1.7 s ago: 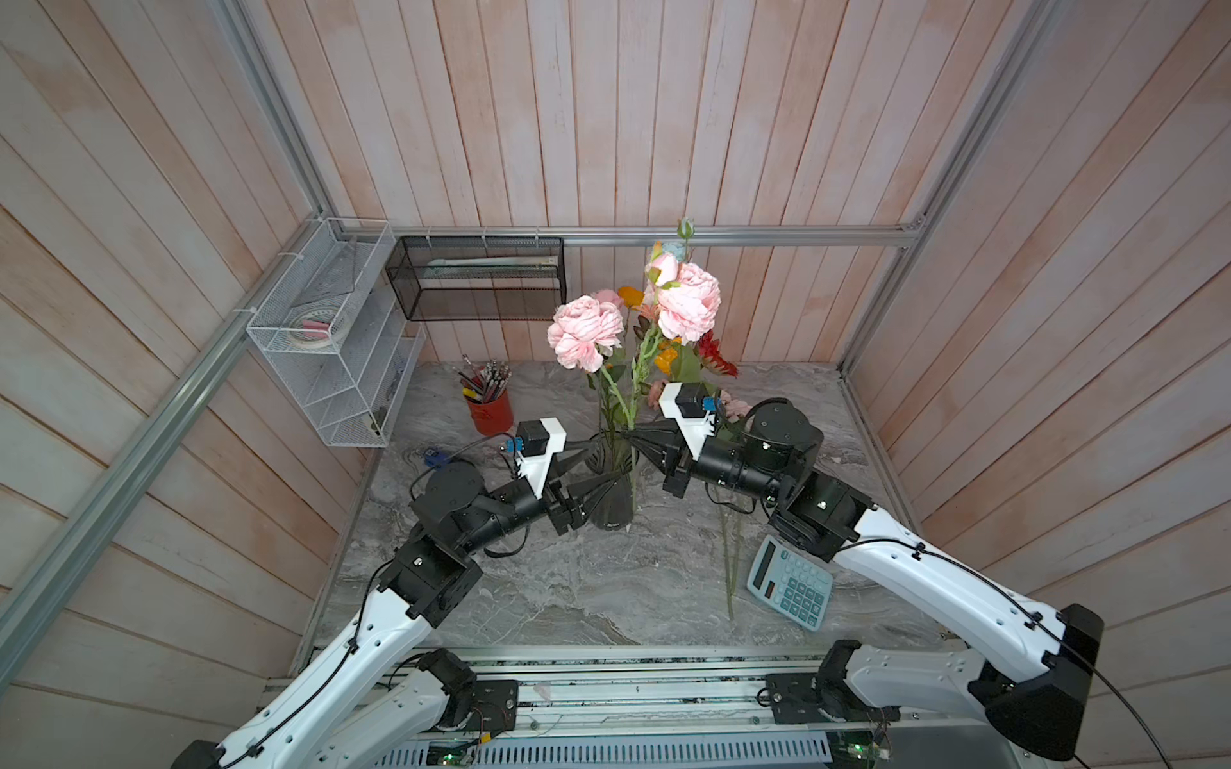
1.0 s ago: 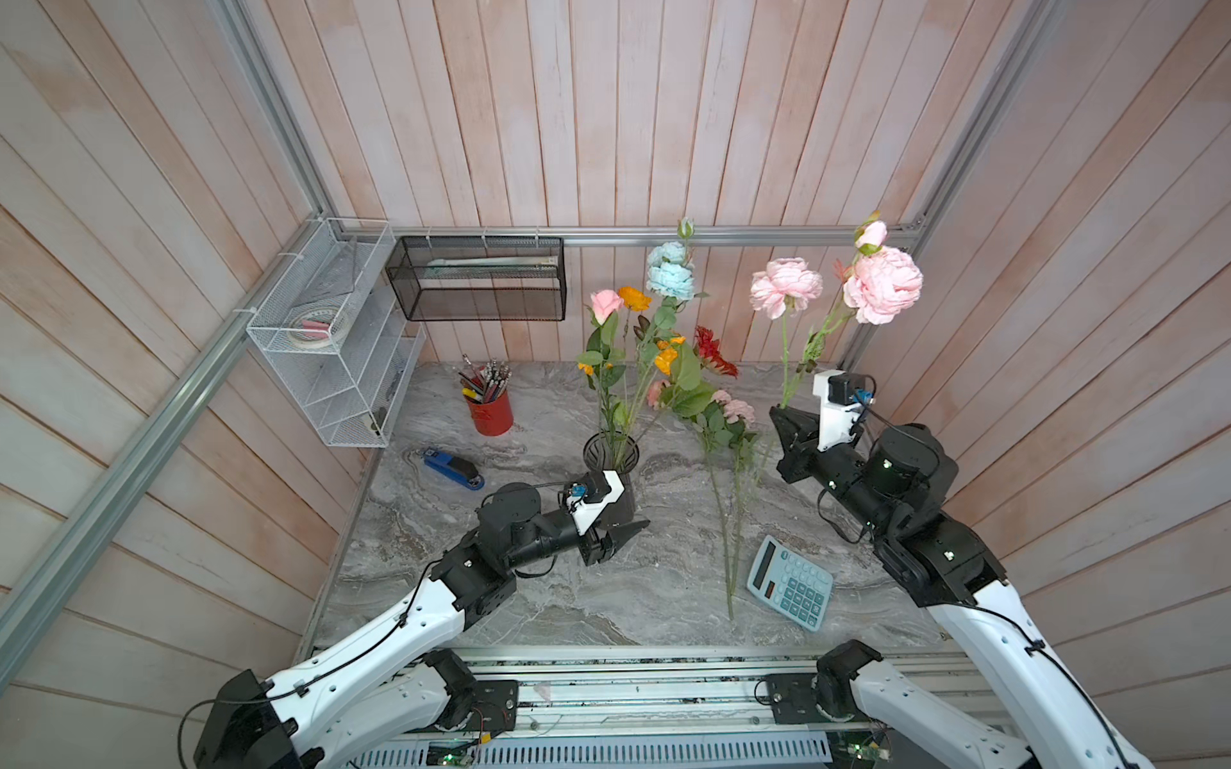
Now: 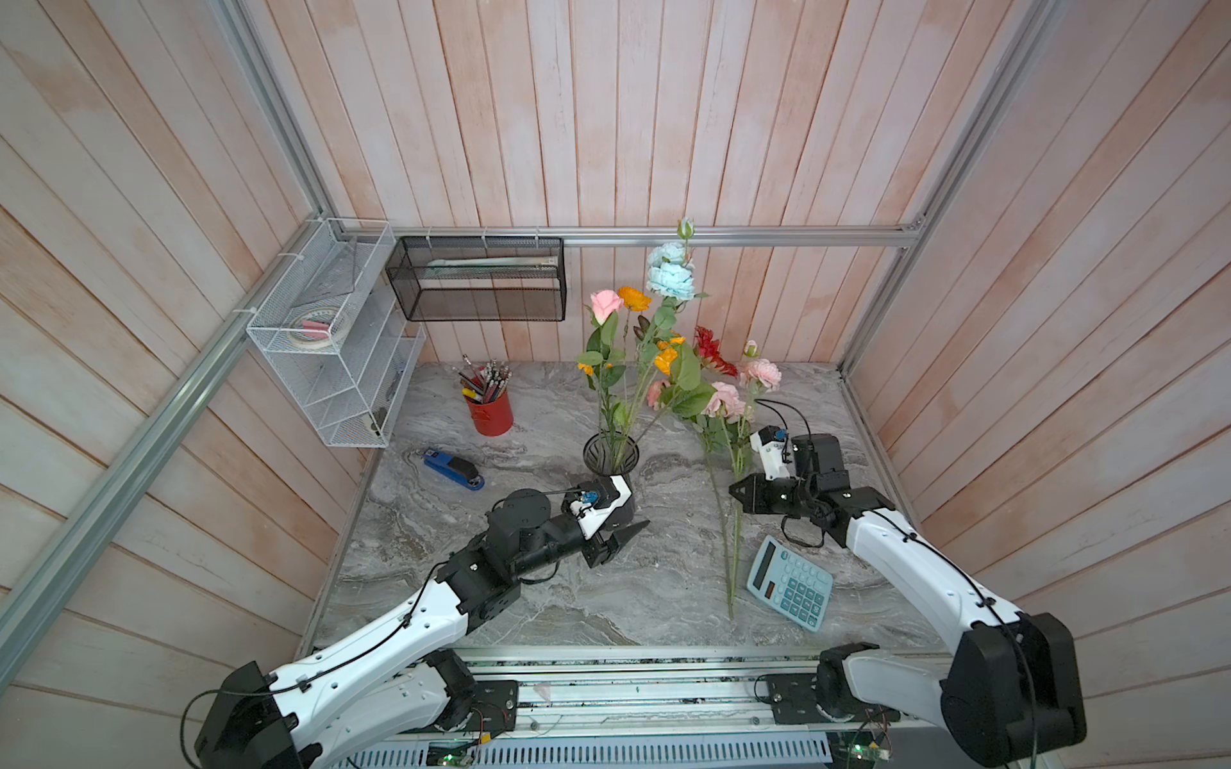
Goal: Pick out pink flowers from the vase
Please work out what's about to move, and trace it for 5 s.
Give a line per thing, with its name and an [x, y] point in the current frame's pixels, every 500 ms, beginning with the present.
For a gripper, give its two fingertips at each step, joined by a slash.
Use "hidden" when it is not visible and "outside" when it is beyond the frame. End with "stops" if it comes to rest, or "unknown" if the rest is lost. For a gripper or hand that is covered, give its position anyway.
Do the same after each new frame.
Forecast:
pink peony stem: [739, 436] [721, 452] [712, 461] stops
robot's left gripper: [628, 489]/[647, 522] [630, 499]/[648, 530] [629, 494]/[648, 524] [625, 498]/[644, 528] [616, 493]/[637, 523] [586, 450]/[607, 466] [592, 419]/[601, 425] [598, 418]/[607, 423] stops
robot's right gripper: [731, 490]/[733, 490] [712, 496]/[714, 496] [706, 498]/[708, 499] [705, 497]/[708, 497] [704, 497]/[711, 499] [710, 460]/[732, 457] [670, 499]/[696, 471] [664, 504]/[689, 470] stops

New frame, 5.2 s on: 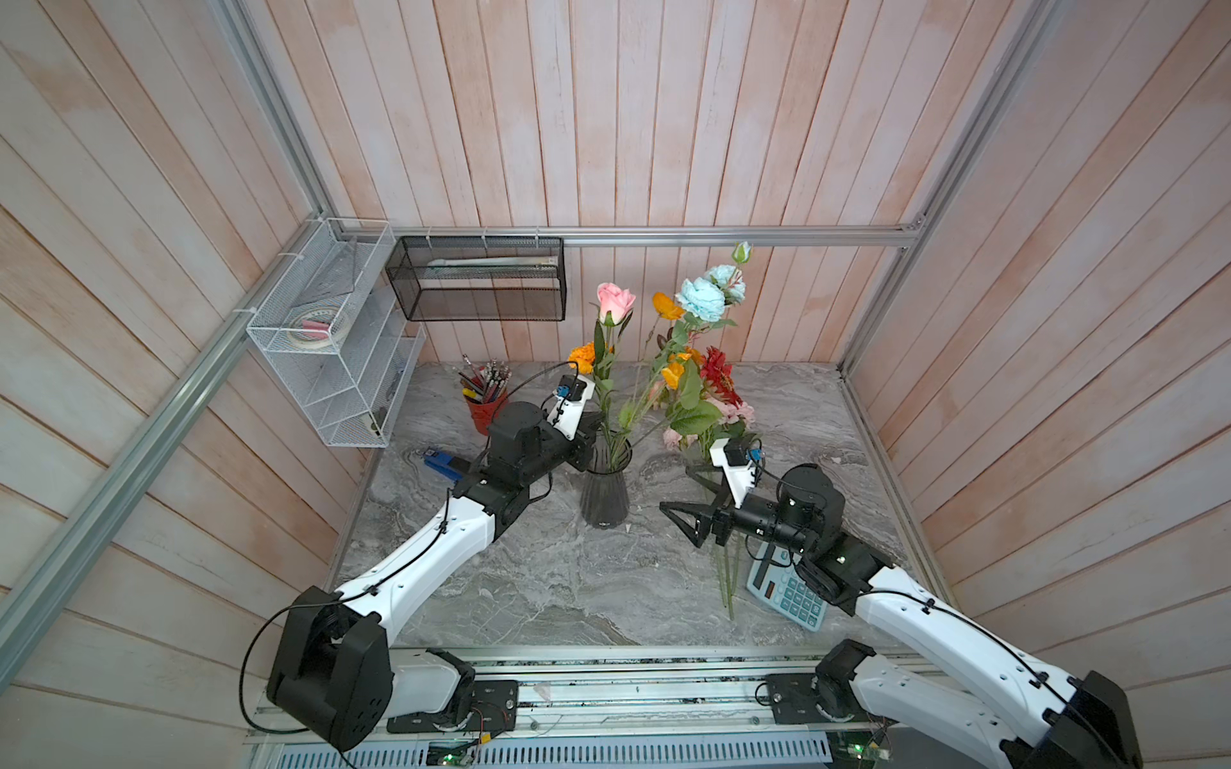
pink rose: [608, 377] [603, 376] [598, 359] [592, 330] [595, 349] [614, 376] [614, 374] [622, 363] [729, 324] [827, 331] [779, 387]
robot's left gripper: [602, 415]/[603, 416] [601, 419]/[603, 420] [603, 414]/[603, 415] [605, 386]/[606, 387] [619, 430]/[620, 432] [625, 442]/[626, 443] [626, 440]/[627, 441] [612, 465]/[635, 510] [611, 491]/[630, 540] stops
robot's right gripper: [661, 504]/[686, 471] [661, 505]/[685, 471] [657, 502]/[681, 468] [635, 486]/[657, 446] [626, 468]/[642, 432] [612, 475]/[620, 454] [612, 470]/[613, 468] [620, 460]/[621, 457] [691, 422]/[693, 420] [783, 413]/[785, 413] [757, 461]/[759, 461]

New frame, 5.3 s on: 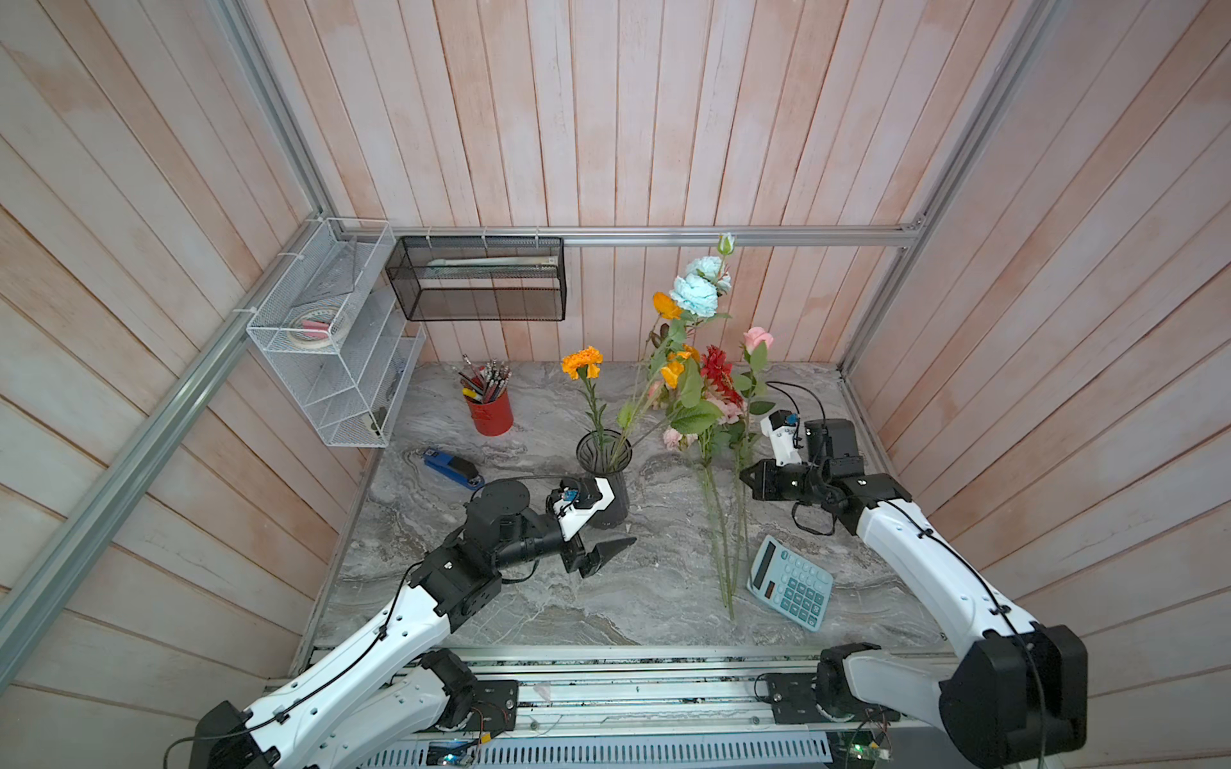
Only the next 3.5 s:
pink rose: [750, 421] [737, 465] stops
robot's left gripper: [613, 493]/[634, 540] [615, 494]/[636, 539] [617, 495]/[637, 540] [617, 495]/[637, 540] [616, 495]/[636, 539] [561, 475]/[598, 507] [453, 503]/[498, 494] [449, 482]/[496, 474]
robot's right gripper: [741, 476]/[743, 476] [708, 479]/[710, 479] [703, 485]/[705, 486] [701, 489]/[703, 490] [700, 478]/[707, 479] [723, 462]/[749, 465] [771, 482]/[818, 489] [781, 479]/[831, 487]

